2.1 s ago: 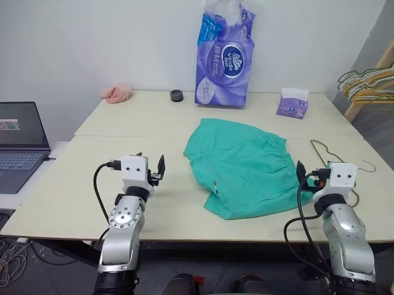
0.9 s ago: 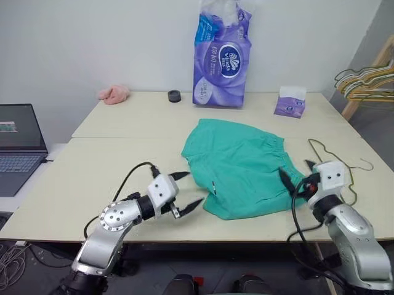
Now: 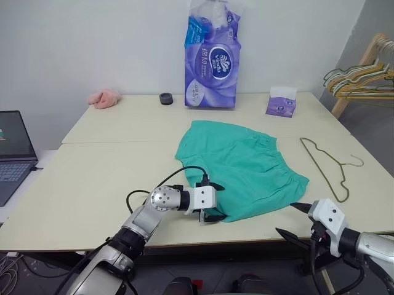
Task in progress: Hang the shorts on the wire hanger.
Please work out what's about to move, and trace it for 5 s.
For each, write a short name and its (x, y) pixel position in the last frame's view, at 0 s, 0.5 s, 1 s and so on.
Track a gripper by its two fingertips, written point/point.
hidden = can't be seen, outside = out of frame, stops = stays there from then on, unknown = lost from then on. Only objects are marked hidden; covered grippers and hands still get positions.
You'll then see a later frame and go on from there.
teal shorts: (238, 170) (234, 168) (230, 163) (226, 167) (218, 185) (218, 202) (219, 204) (220, 206) stops
green wire hanger: (328, 167) (324, 165) (321, 163) (323, 164) (323, 164) (323, 164) (322, 163) (322, 163) (323, 162) (328, 161) (307, 155)
left gripper: (225, 189)/(227, 216) (222, 203)/(223, 206) (215, 187)/(216, 190) (205, 195)/(205, 198) (187, 234)/(187, 236) (184, 262)/(184, 264) (206, 215)/(210, 229) (228, 168)/(237, 193) (241, 148)/(251, 178) (246, 148)/(255, 179) (229, 138)/(240, 164)
right gripper: (275, 228)/(289, 204) (291, 216)/(302, 189) (292, 197)/(289, 170) (280, 184)/(279, 182) (279, 214)/(278, 211) (282, 228)/(281, 226) (302, 201)/(313, 196) (322, 174)/(344, 166) (332, 175)/(352, 165) (334, 184)/(344, 176) (321, 177)/(323, 174)

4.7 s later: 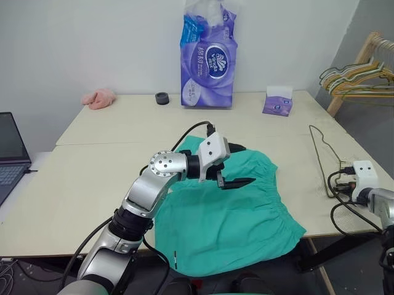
teal shorts: (224, 207) (220, 206) stops
green wire hanger: (333, 160) (289, 152) (249, 149) (227, 154) (228, 159) (238, 166) (247, 172) (254, 180) (251, 185) (276, 187) (318, 187)
left gripper: (247, 149)/(256, 179) (217, 131)/(229, 154) (198, 139)/(208, 158) (198, 171)/(203, 184) (201, 180)/(203, 185) (206, 182)/(208, 187) (212, 184)/(213, 190) (217, 189)/(217, 195) (217, 192)/(216, 201) (203, 166)/(207, 183) (196, 162)/(201, 181)
right gripper: (335, 187)/(339, 184) (311, 169)/(313, 166) (285, 157)/(286, 154) (267, 155)/(267, 152) (266, 159)/(267, 154) (272, 173)/(276, 159) (276, 190)/(282, 168) (275, 205)/(276, 190) (275, 211)/(276, 206) (294, 220)/(296, 216) (322, 230)/(324, 227)

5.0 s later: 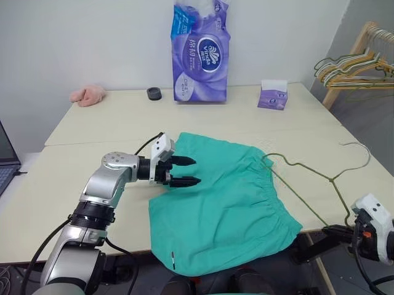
teal shorts: (218, 206) (218, 206) (218, 206) (218, 206) (217, 205) (215, 204) (212, 204) (210, 209) (208, 210) stops
green wire hanger: (318, 187) (318, 196) (308, 191) (296, 183) (283, 179) (268, 165) (252, 162) (244, 167) (239, 171) (239, 178) (241, 181)
left gripper: (196, 162)/(201, 181) (202, 165)/(206, 185) (201, 165)/(206, 185) (203, 162)/(208, 182) (205, 159)/(211, 178) (201, 132)/(210, 153) (205, 122)/(211, 146) (212, 147)/(209, 173) (212, 168)/(210, 180) (210, 177)/(211, 179) (211, 178)/(212, 180)
right gripper: (322, 230)/(324, 227) (328, 237)/(331, 233) (320, 231)/(323, 227) (310, 222)/(313, 218) (300, 215)/(302, 211) (285, 198)/(287, 195) (272, 189)/(274, 186) (268, 190)/(270, 185) (267, 190)/(268, 185) (277, 196)/(277, 183) (290, 213)/(300, 196)

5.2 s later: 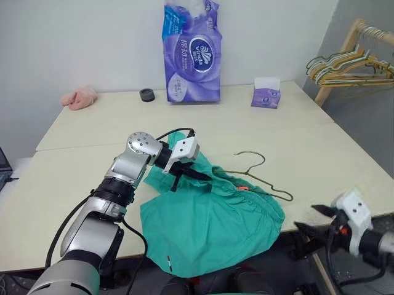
teal shorts: (208, 211) (209, 213) (212, 215) (214, 216) (215, 214) (217, 214) (221, 213) (221, 211) (222, 208) stops
green wire hanger: (241, 180) (240, 175) (238, 173) (234, 176) (232, 179) (232, 184) (233, 185) (230, 181) (228, 176) (227, 178) (227, 180)
left gripper: (211, 178)/(212, 179) (208, 176)/(209, 177) (204, 175)/(205, 177) (200, 178)/(200, 180) (197, 181)/(198, 183) (198, 181)/(198, 183) (200, 178)/(200, 180) (197, 174)/(197, 176) (195, 170)/(195, 171) (194, 171)/(194, 174) (196, 174)/(196, 176)
right gripper: (294, 222)/(311, 206) (283, 222)/(294, 213) (284, 213)/(287, 209) (286, 210)/(286, 208) (288, 213)/(287, 211) (293, 216)/(293, 214) (297, 215)/(298, 213) (288, 203)/(289, 200) (280, 191)/(281, 188) (274, 200)/(279, 190) (273, 213)/(282, 192)

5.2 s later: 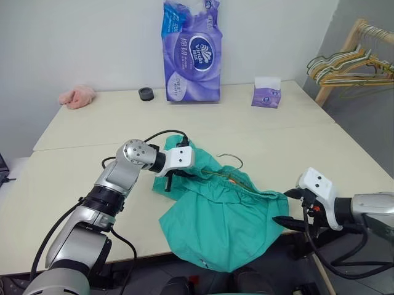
teal shorts: (219, 208) (218, 208) (219, 208) (224, 207) (238, 209) (248, 213) (253, 215) (252, 214) (252, 207) (278, 200) (341, 186)
green wire hanger: (227, 181) (227, 180) (228, 179) (233, 175) (244, 175) (253, 178) (259, 181) (256, 178) (270, 171) (317, 169) (372, 173)
left gripper: (196, 175)/(196, 177) (197, 174)/(197, 176) (197, 173)/(197, 176) (196, 164)/(200, 175) (195, 158)/(201, 176) (198, 163)/(201, 172) (200, 162)/(202, 165) (200, 163)/(201, 167) (196, 147)/(200, 158) (227, 143)/(234, 162) (303, 141)/(310, 168)
right gripper: (272, 218)/(283, 194) (262, 212)/(270, 197) (252, 207)/(255, 201) (255, 203)/(256, 200) (270, 203)/(271, 201) (280, 207)/(281, 205) (287, 211)/(289, 208) (284, 208)/(286, 206) (287, 205)/(289, 203) (319, 208)/(321, 205) (361, 214)/(363, 211)

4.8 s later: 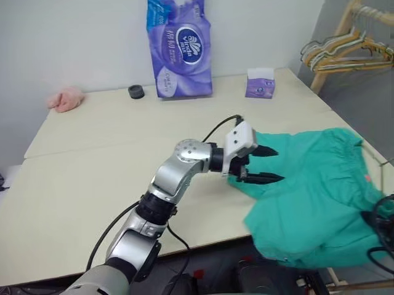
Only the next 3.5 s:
teal shorts: (317, 197) (377, 169) (382, 187) (382, 213) (389, 238) (387, 234) (384, 245) hidden
left gripper: (279, 154)/(285, 178) (340, 122)/(348, 153) (363, 106)/(371, 140) (374, 109)/(381, 144) (367, 113)/(374, 147) (285, 121)/(296, 143) (183, 128)/(207, 133) (146, 146)/(171, 146)
right gripper: (361, 214)/(363, 211) outside outside outside outside (335, 141)/(369, 135) (266, 153)/(291, 140) (244, 151)/(266, 141)

